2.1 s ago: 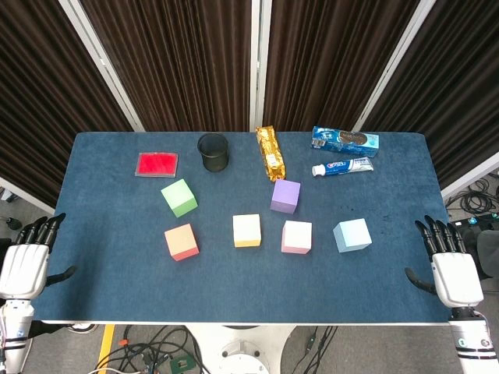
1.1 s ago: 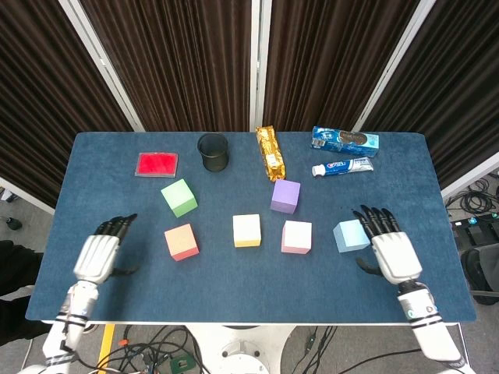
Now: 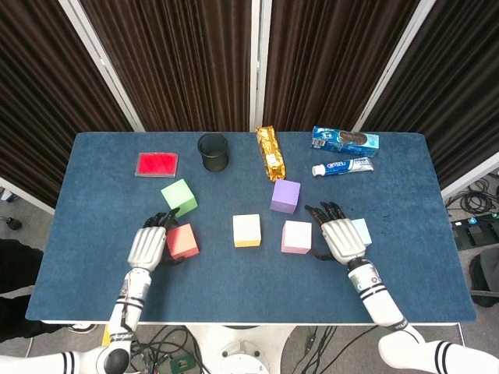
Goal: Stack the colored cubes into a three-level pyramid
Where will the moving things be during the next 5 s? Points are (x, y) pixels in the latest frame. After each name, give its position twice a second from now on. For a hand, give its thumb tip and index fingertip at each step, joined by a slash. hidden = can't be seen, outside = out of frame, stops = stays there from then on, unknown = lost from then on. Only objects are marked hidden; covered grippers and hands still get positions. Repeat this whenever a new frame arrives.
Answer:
red-orange cube: (182, 242) (182, 242) (182, 242) (182, 239) (193, 237) (200, 235) (206, 233) (210, 233) stops
pink cube: (296, 237) (296, 236) (302, 220) (302, 220) (292, 223) (284, 224) (276, 226) (274, 228) (271, 228) (268, 229) (264, 229)
left robot hand: (184, 258)/(179, 209) (186, 255)/(179, 206) (184, 255)/(174, 206) (187, 252)/(175, 203) (196, 251)/(193, 200) (201, 249)/(200, 198) (206, 247)/(207, 197) (210, 247)/(211, 198) stops
right robot hand: (312, 249)/(306, 206) (304, 250)/(298, 208) (310, 236)/(305, 189) (310, 235)/(302, 188) (302, 236)/(290, 192) (294, 236)/(281, 193) (286, 237)/(272, 195) (283, 239)/(268, 197) (281, 239)/(265, 199) (277, 240)/(261, 199) (273, 239)/(257, 199)

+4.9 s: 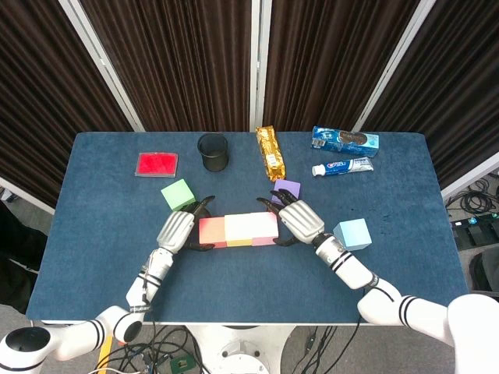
left robot hand: (214, 245)/(214, 196) (213, 245)/(214, 196) (214, 246)/(215, 198) (214, 248)/(216, 199) (214, 244)/(218, 193) (209, 242)/(211, 190) (202, 240)/(202, 188) (198, 239)/(197, 187) stops
right robot hand: (274, 239)/(257, 199) (272, 239)/(255, 199) (275, 244)/(256, 203) (279, 247)/(259, 202) (287, 241)/(267, 196) (279, 245)/(260, 199) (275, 239)/(257, 197) (274, 237)/(256, 195) (273, 236)/(254, 194) stops

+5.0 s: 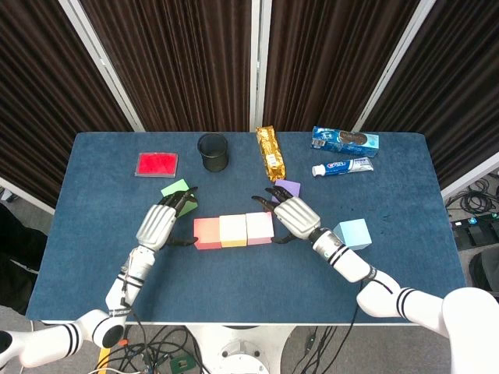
left robot hand: (197, 238)/(197, 187) (198, 238)/(198, 187) (196, 238)/(195, 187) (196, 238)/(195, 188) (196, 238)/(196, 188) (196, 238)/(196, 188) (188, 236)/(187, 182) (165, 216)/(154, 163) (162, 205)/(149, 157) (168, 206)/(154, 160) (184, 205)/(168, 160)
right robot hand: (271, 238)/(252, 197) (274, 242)/(251, 198) (266, 240)/(245, 198) (266, 239)/(246, 196) (264, 240)/(244, 198) (264, 241)/(243, 199) (275, 236)/(254, 190) (307, 219)/(299, 165) (327, 217)/(326, 162) (324, 213)/(320, 158) (327, 217)/(324, 162)

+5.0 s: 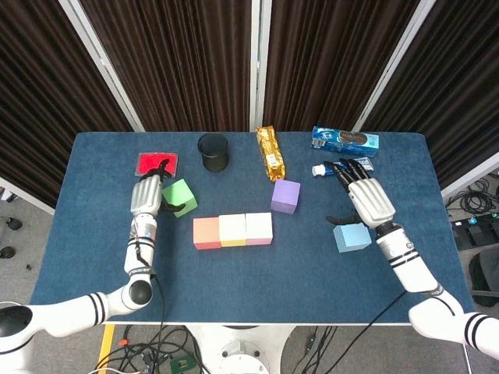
green cube: (179, 198) (179, 198) (175, 193) (163, 192) (157, 199) (154, 201) (165, 199) (191, 203) (213, 213) (220, 214) (225, 217)
purple cube: (285, 196) (285, 196) (285, 196) (285, 196) (285, 196) (285, 196) (292, 192) (294, 195) (283, 210) (268, 215) (261, 216)
left robot hand: (184, 205)/(168, 160) (184, 206)/(166, 162) (179, 202)/(162, 156) (165, 204)/(151, 153) (157, 210)/(145, 159) (154, 212)/(143, 161) (165, 210)/(156, 157) (191, 215)/(185, 159) (213, 225)/(208, 168) (220, 227)/(218, 171) (225, 231)/(226, 175)
right robot hand: (327, 217)/(324, 162) (327, 218)/(324, 163) (320, 217)/(316, 164) (301, 209)/(295, 158) (286, 207)/(282, 159) (283, 209)/(278, 163) (290, 203)/(285, 155) (294, 209)/(284, 156) (284, 224)/(269, 172) (270, 228)/(252, 178) (263, 228)/(244, 178)

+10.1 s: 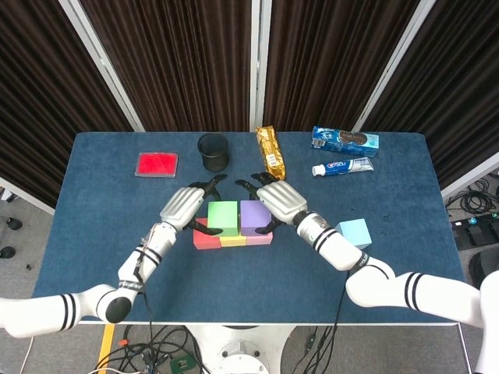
left robot hand: (222, 231)/(226, 175) (221, 231)/(226, 175) (221, 231)/(225, 176) (220, 231)/(223, 176) (218, 231)/(222, 177) (217, 232)/(220, 177) (217, 233)/(220, 179) (216, 234)/(221, 180) (217, 236)/(223, 181) (202, 232)/(203, 173) (177, 224)/(171, 161)
right robot hand: (256, 230)/(235, 182) (254, 230)/(234, 182) (253, 231)/(232, 182) (253, 230)/(233, 182) (250, 231)/(230, 184) (250, 231)/(230, 184) (249, 231)/(229, 184) (250, 232)/(228, 185) (252, 232)/(229, 184) (249, 232)/(228, 181) (242, 231)/(222, 178)

